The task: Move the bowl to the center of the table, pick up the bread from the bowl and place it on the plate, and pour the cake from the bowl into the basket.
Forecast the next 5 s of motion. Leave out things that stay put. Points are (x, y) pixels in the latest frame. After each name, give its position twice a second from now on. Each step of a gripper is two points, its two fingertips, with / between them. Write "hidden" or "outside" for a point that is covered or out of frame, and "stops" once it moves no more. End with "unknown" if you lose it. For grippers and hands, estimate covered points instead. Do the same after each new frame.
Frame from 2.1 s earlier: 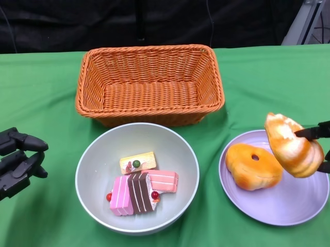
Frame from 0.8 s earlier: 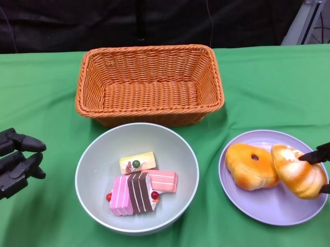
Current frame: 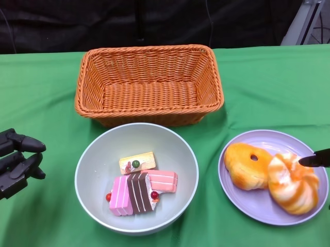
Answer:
pale gray bowl: (137, 179) (137, 179) (137, 179) (137, 179) (137, 179) (136, 177) (133, 173) (130, 170) (127, 154) (127, 147) (144, 99)
yellow cake slice: (138, 163) (138, 163) (138, 163) (138, 163) (138, 163) (138, 162) (137, 159) (133, 156) (127, 147) (125, 142) hidden
brown chocolate cake slice: (142, 193) (142, 193) (142, 193) (142, 193) (142, 193) (142, 192) (141, 187) (141, 184) (143, 166) (141, 157) hidden
bright pink cake slice: (121, 196) (121, 196) (121, 196) (121, 196) (121, 196) (121, 195) (123, 192) (124, 189) (126, 174) (125, 166) hidden
salmon pink cake slice: (160, 182) (160, 182) (160, 182) (160, 182) (160, 182) (160, 180) (159, 174) (157, 169) (153, 149) (152, 140) hidden
left gripper: (41, 155)/(45, 148) (41, 155)/(45, 148) (42, 156)/(46, 149) (55, 185)/(72, 163) (72, 222)/(105, 180) (85, 222)/(117, 198) (94, 219)/(122, 203) (102, 222)/(126, 204) (111, 211)/(120, 187) (113, 205)/(117, 178) (124, 157)/(119, 113)
right gripper: (328, 206)/(299, 162) (293, 172)/(272, 134) (269, 154)/(259, 128) (271, 150)/(265, 132) (278, 147)/(275, 137) (282, 144)/(277, 135) (281, 144)/(277, 134) (281, 144)/(277, 134) (281, 145)/(277, 134) (280, 145)/(277, 134) (272, 149)/(268, 139)

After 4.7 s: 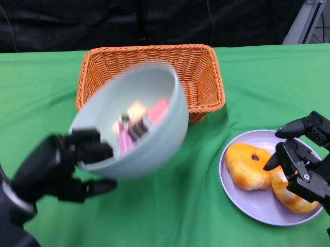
pale gray bowl: (130, 122) (154, 84) (163, 33) (161, 38) (159, 42) (152, 31) (154, 32) (155, 36) (151, 58) (127, 81) (113, 115)
yellow cake slice: (129, 118) hidden hidden hidden (161, 98) (159, 101) stops
brown chocolate cake slice: (142, 131) hidden hidden hidden (123, 97) (126, 98) (126, 98) (126, 98) (126, 98) hidden hidden
bright pink cake slice: (126, 140) hidden hidden hidden hidden (110, 101) (110, 101) (110, 101) (110, 101) hidden hidden
salmon pink cake slice: (155, 114) hidden hidden hidden hidden (145, 87) (145, 87) hidden hidden hidden hidden
left gripper: (116, 184)/(114, 154) (129, 139)/(122, 85) (151, 74)/(133, 23) (150, 62)/(130, 28) (149, 50)/(127, 33) (133, 27)/(135, 58) (134, 26)/(133, 59) (134, 46)/(126, 41) (127, 92)/(122, 48) (105, 137)/(102, 94) (93, 177)/(94, 150)
right gripper: (278, 145)/(275, 134) (267, 152)/(262, 142) (257, 161)/(253, 151) (255, 164)/(251, 154) (253, 167)/(249, 157) (249, 175)/(245, 164) stops

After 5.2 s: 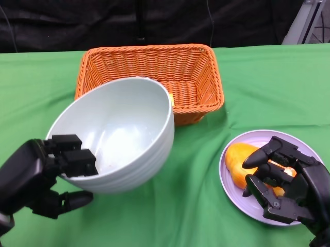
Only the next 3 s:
pale gray bowl: (112, 136) (116, 162) (119, 172) stops
left gripper: (93, 197)/(98, 176) (91, 217)/(100, 205) (89, 209)/(107, 200) (88, 183)/(117, 174) (89, 175)/(118, 169) (93, 194)/(107, 196) (92, 203)/(101, 207)
right gripper: (247, 177)/(243, 166) (247, 178)/(243, 167) (247, 178)/(242, 168) (246, 179)/(241, 168) (241, 194)/(236, 183) (231, 231)/(227, 219) (234, 246)/(228, 239)

